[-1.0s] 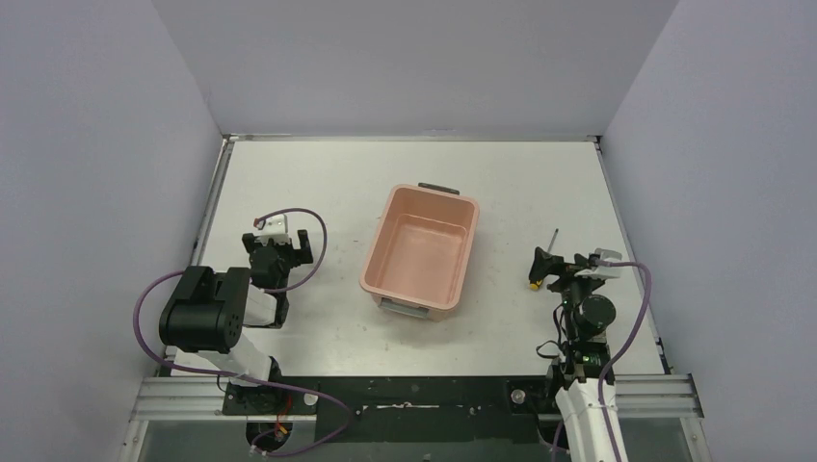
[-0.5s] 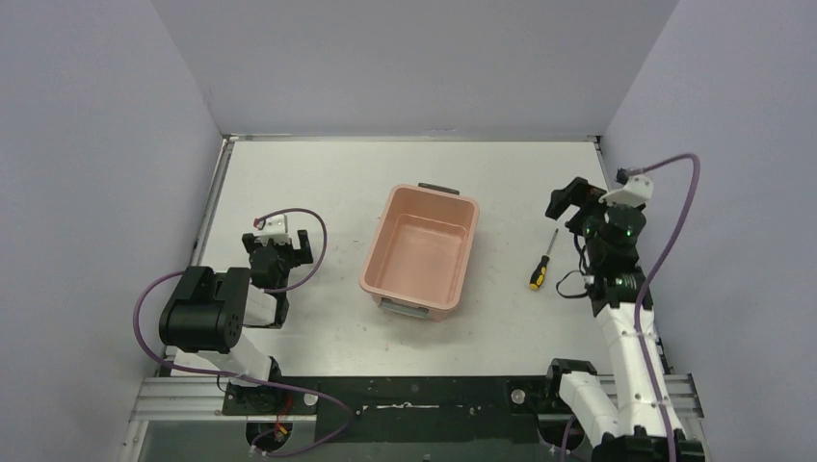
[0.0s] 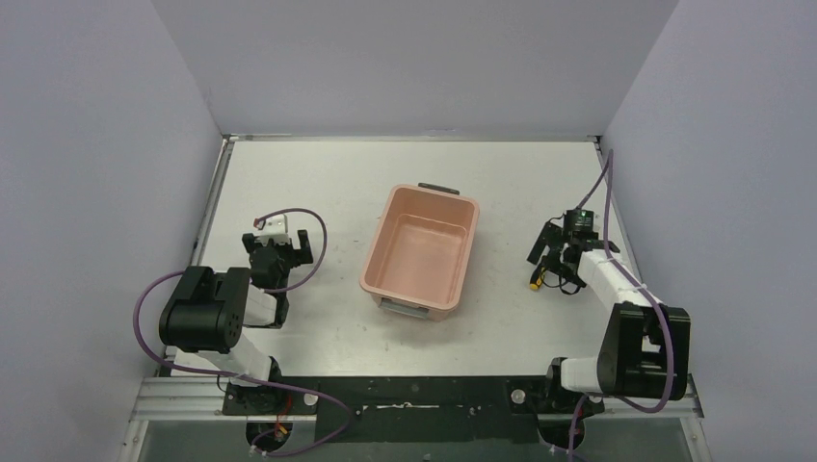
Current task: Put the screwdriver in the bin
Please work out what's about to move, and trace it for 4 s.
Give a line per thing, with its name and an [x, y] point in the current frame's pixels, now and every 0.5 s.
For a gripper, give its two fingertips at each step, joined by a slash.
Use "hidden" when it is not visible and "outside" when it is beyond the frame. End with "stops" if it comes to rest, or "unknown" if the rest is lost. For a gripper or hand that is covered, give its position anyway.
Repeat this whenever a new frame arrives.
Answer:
black and yellow screwdriver: [544, 260] [550, 262] [543, 240] [435, 198] [424, 258] [424, 267] stops
right gripper: [531, 260]/[563, 273] [543, 272]/[554, 274] [536, 252]/[547, 254] [431, 217]/[443, 217] [420, 269]/[433, 267] [400, 269]/[440, 265] [449, 226]/[503, 227] [528, 248]/[588, 260] [527, 273]/[587, 286]

